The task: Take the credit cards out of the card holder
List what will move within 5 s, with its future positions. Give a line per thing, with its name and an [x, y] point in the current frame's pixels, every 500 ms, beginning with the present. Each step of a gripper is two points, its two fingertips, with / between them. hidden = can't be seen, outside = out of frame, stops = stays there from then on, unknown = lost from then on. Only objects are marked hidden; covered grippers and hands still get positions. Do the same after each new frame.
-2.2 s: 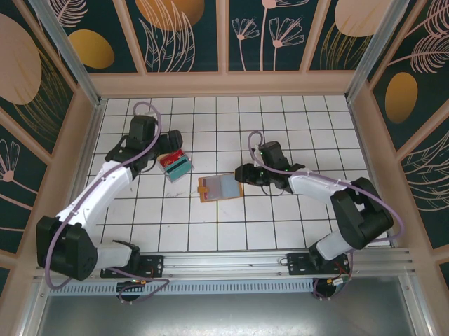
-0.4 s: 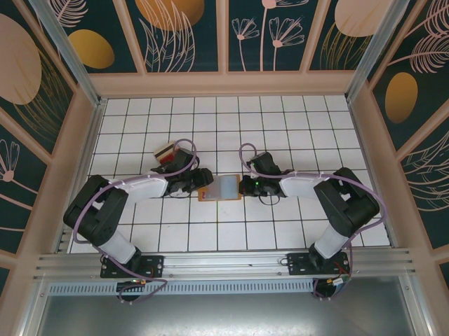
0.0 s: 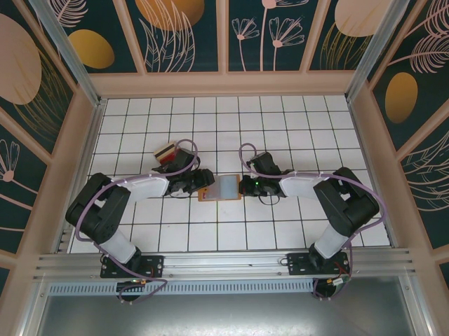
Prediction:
robot's left gripper: [203, 183]/[213, 178] [208, 183]/[219, 178] [211, 181]/[223, 176] [200, 181]/[213, 176] [204, 182]/[216, 178] [209, 181]/[224, 175] [210, 180]/[228, 173] [198, 173]/[212, 167] [200, 179]/[202, 178] [200, 184]/[202, 183] [201, 184]/[204, 183]
robot's right gripper: [239, 189]/[239, 189] [238, 189]/[239, 189] [237, 188]/[238, 188] [237, 188]/[238, 188] [237, 188]/[238, 188] [237, 188]/[238, 188] [237, 188]/[238, 188] [232, 175]/[235, 175] [221, 176]/[223, 177] [216, 180]/[219, 181] [216, 183]/[218, 183]

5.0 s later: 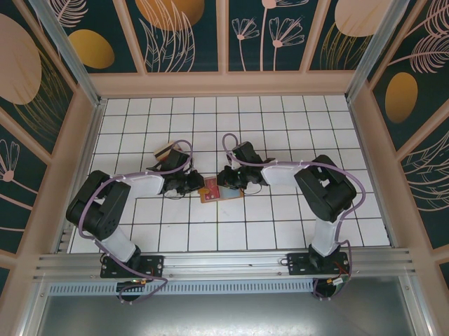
robot's right gripper: [216, 183]/[218, 183] [216, 183]/[218, 183] [217, 183]/[220, 183] [231, 175]/[234, 176] [237, 183]/[240, 183] [236, 183]/[239, 184] [231, 175]/[234, 175] [224, 177]/[227, 177] [227, 169]/[231, 169] [222, 180]/[225, 180] [222, 184]/[225, 184]

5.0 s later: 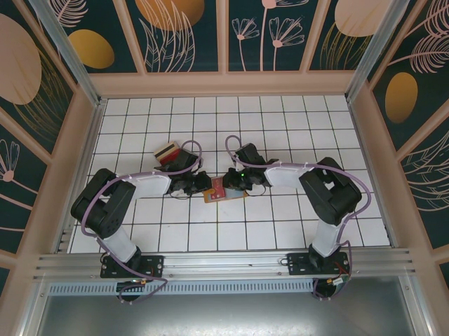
red credit card: [217, 188] [217, 188] [217, 188] [221, 187] [222, 187] [228, 185] [235, 174] [236, 161] [232, 155] stops
robot's left gripper: [209, 185]/[212, 184] [209, 185]/[212, 184] [209, 185]/[212, 184] [210, 185]/[212, 184] [210, 185]/[212, 184] [210, 185]/[212, 184] [208, 183]/[216, 181] [219, 158]/[225, 153] [225, 154]/[228, 149] [224, 154]/[227, 150] [221, 157]/[224, 152]
robot's right gripper: [222, 184]/[225, 184] [221, 185]/[224, 185] [222, 185]/[222, 185] [227, 184]/[228, 184] [225, 184]/[228, 184] [232, 183]/[232, 183] [240, 171]/[241, 171] [242, 155]/[242, 155] [239, 152]/[239, 152] stops

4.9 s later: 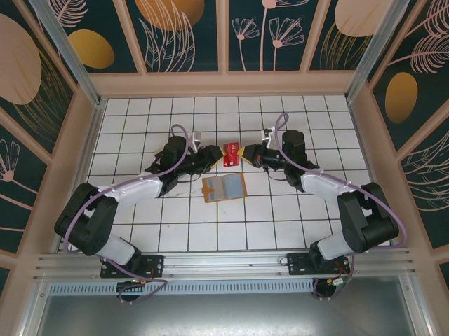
red credit card: [231, 154] [230, 154] [228, 156] [221, 155] [206, 152] hidden hidden hidden hidden hidden hidden
robot's left gripper: [222, 156]/[225, 151] [223, 155]/[226, 152] [225, 152]/[225, 152] [221, 153]/[221, 152] [201, 148]/[201, 149] [181, 154]/[181, 155] [174, 153]/[175, 153] [175, 155]/[176, 155] [172, 154]/[177, 160] [166, 149]/[172, 154] [161, 134]/[176, 143]
robot's right gripper: [238, 152]/[238, 152] [236, 153]/[236, 153] [236, 153]/[236, 153] [234, 150]/[243, 155] [238, 149]/[252, 153] [242, 152]/[256, 154] [245, 153]/[259, 155] [247, 154]/[261, 156] stops

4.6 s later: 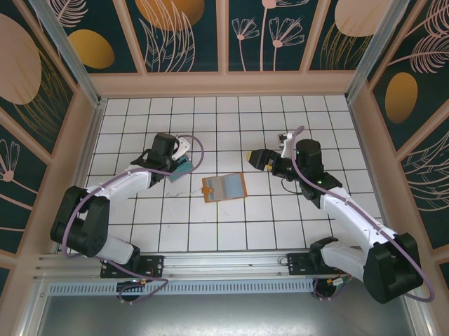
robot's left gripper: [166, 148]/[171, 154] [157, 127]/[179, 137] [154, 128]/[179, 129] [173, 163]/[189, 157] [197, 177]/[208, 171] [201, 182]/[211, 176] [204, 182]/[214, 177] [209, 183]/[219, 178] [207, 181]/[218, 176] [207, 182]/[219, 177] [211, 182]/[222, 177]
robot's right gripper: [248, 156]/[262, 158] [248, 156]/[262, 159] [243, 169]/[251, 169] [243, 181]/[248, 182] [240, 187]/[244, 187] stops

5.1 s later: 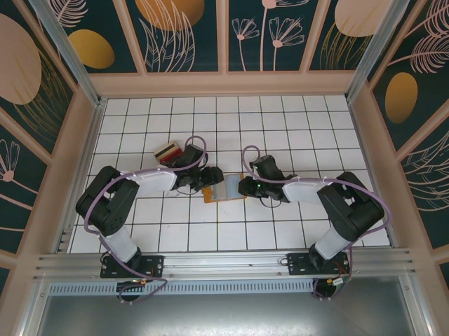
robot's left gripper: [211, 182]/[223, 177] [212, 182]/[226, 176] [212, 182]/[228, 176] [212, 180]/[231, 173] [213, 179]/[231, 172] [215, 179]/[233, 172] [206, 175]/[222, 171] [212, 177]/[214, 177] [210, 183]/[212, 182] stops
robot's right gripper: [238, 188]/[242, 188] [238, 188]/[242, 188] [238, 188]/[242, 188] [237, 188]/[242, 188] [236, 187]/[242, 188] [235, 187]/[242, 187] [239, 182]/[246, 183] [231, 175]/[234, 176] [226, 182]/[229, 183] stops

